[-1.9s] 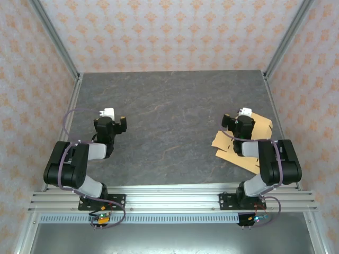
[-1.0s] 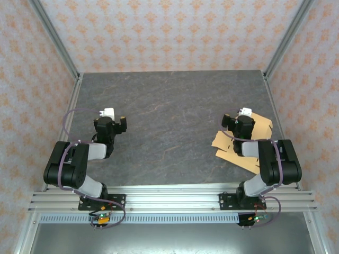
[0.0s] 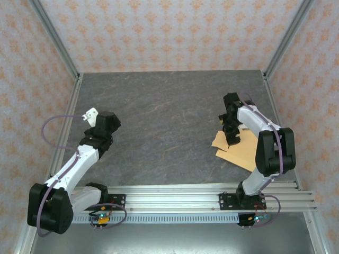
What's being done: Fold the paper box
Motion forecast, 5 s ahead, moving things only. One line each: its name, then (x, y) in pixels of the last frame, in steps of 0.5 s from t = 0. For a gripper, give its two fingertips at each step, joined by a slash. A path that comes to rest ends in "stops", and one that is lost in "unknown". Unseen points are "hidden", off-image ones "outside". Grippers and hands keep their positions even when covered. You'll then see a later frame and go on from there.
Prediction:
tan cardboard box blank: (247, 143) (247, 143) (243, 141) (196, 125) (172, 129) (172, 129) (170, 129) (166, 130) (162, 130) (162, 129) (165, 130)
robot's left gripper: (93, 129)/(110, 117) (105, 126)/(123, 117) (109, 126)/(127, 119) (110, 125)/(128, 117) (119, 125)/(137, 119) (134, 127)/(151, 122) (152, 127)/(167, 123) (153, 126)/(168, 122) (139, 134)/(153, 124) (144, 133)/(152, 118) (148, 134)/(155, 119)
robot's right gripper: (224, 125)/(230, 142) (241, 121)/(249, 137) (226, 120)/(239, 132) (171, 109)/(184, 116) (166, 112)/(179, 117) (191, 126)/(204, 133) (188, 118)/(200, 128) (195, 127)/(203, 143) (185, 126)/(189, 143) (182, 133)/(184, 151) (188, 133)/(189, 145)

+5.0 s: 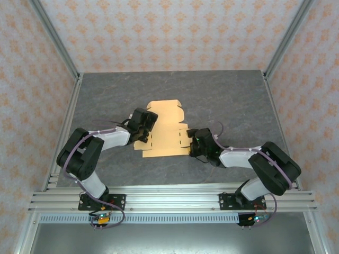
tan cardboard box blank: (165, 130) (166, 129) (164, 125) (182, 112) (197, 98) (185, 115) (185, 115) (184, 115) (180, 115) (172, 118) (182, 131)
robot's left gripper: (148, 134)/(155, 119) (151, 136)/(157, 120) (152, 137)/(159, 121) (149, 125)/(155, 110) (133, 119)/(142, 105) (129, 131)/(140, 118) (147, 130)/(161, 123) (146, 130)/(160, 122) (143, 129)/(158, 122) (130, 113)/(146, 107) (143, 115)/(158, 113)
robot's right gripper: (188, 133)/(189, 145) (188, 130)/(190, 139) (186, 122)/(188, 124) (196, 111)/(197, 111) (188, 100)/(190, 99) (174, 127)/(184, 120) (206, 135)/(214, 143) (201, 130)/(205, 136) (201, 126)/(202, 126) (196, 113)/(196, 113) (187, 114)/(187, 114)

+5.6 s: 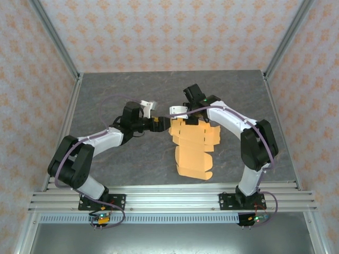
tan cardboard box blank: (194, 146) (195, 144) (195, 143) (193, 136) (192, 135) (191, 137) (191, 140) (191, 136) (191, 131) (188, 127) (186, 126)
robot's left gripper: (161, 121)/(172, 122) (169, 127)/(173, 128) (172, 127)/(172, 127) (168, 123)/(168, 123) (168, 123)/(168, 123) (165, 125)/(165, 125) (166, 128)/(166, 128) (165, 128)/(165, 128) (157, 124)/(168, 126) (143, 125)/(155, 126) (136, 129)/(148, 128)
robot's right gripper: (184, 118)/(184, 117) (184, 118)/(184, 118) (184, 122)/(188, 110) (173, 127)/(184, 124) (173, 135)/(184, 135) (180, 127)/(189, 132) (186, 107)/(189, 120) (188, 108)/(190, 116) (187, 115)/(187, 115) (180, 110)/(180, 112) (179, 110)/(179, 111)

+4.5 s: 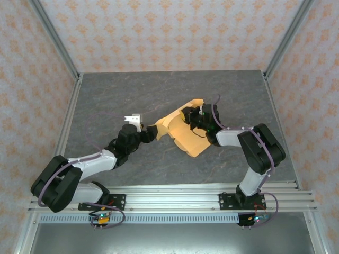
tan cardboard box blank: (188, 127) (186, 126) (185, 124) (186, 125) (187, 126) (184, 128) (181, 129) (177, 131) (176, 133) (176, 133) (177, 137)
robot's left gripper: (143, 125)/(155, 126) (136, 129)/(148, 128) (147, 127)/(156, 127) (158, 127)/(163, 129) (165, 128)/(169, 130) (163, 127)/(166, 127) (161, 124)/(164, 124) (161, 122)/(168, 123) (163, 121)/(163, 121) (163, 121)/(163, 122) (166, 122)/(166, 122)
robot's right gripper: (180, 110)/(181, 111) (179, 110)/(179, 111) (179, 111)/(179, 112) (179, 113)/(179, 113) (179, 114)/(179, 114) (176, 116)/(176, 116) (175, 118)/(175, 119) (175, 119)/(174, 120) (174, 120)/(174, 121) (177, 122)/(178, 129) (194, 116)/(203, 123)

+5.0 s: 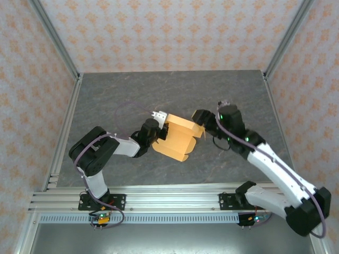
tan cardboard box blank: (177, 137) (178, 139) (179, 141) (178, 140) (178, 142) (175, 144) (173, 145) (170, 149) stops
robot's left gripper: (166, 122)/(166, 122) (170, 123)/(171, 123) (170, 124)/(171, 125) (169, 121)/(174, 123) (165, 127)/(170, 130) (168, 127)/(172, 130) (162, 123)/(168, 128) (158, 133)/(164, 138) (162, 129)/(167, 133) (166, 132)/(166, 132) (169, 129)/(170, 130)
robot's right gripper: (194, 115)/(203, 122) (182, 121)/(191, 123) (180, 126)/(186, 127) (180, 124)/(186, 126) (180, 125)/(186, 127) (179, 128)/(185, 131) (179, 130)/(184, 132) (175, 135)/(179, 138) (172, 137)/(177, 140) stops

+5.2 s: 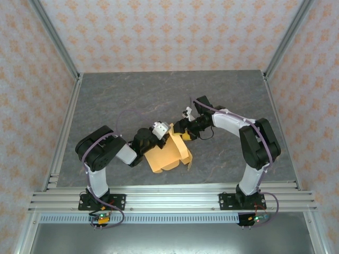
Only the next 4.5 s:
tan cardboard box blank: (168, 148) (172, 148) (174, 148) (177, 148) (181, 148) (183, 148) (178, 149) (175, 151) (172, 148) (170, 145)
robot's right gripper: (173, 134)/(180, 138) (173, 129)/(180, 134) (173, 126)/(180, 131) (173, 126)/(179, 130) (173, 125)/(180, 129) (174, 125)/(180, 129) (173, 127)/(179, 130) (172, 129)/(178, 132) (173, 129)/(179, 132) (183, 123)/(193, 123)

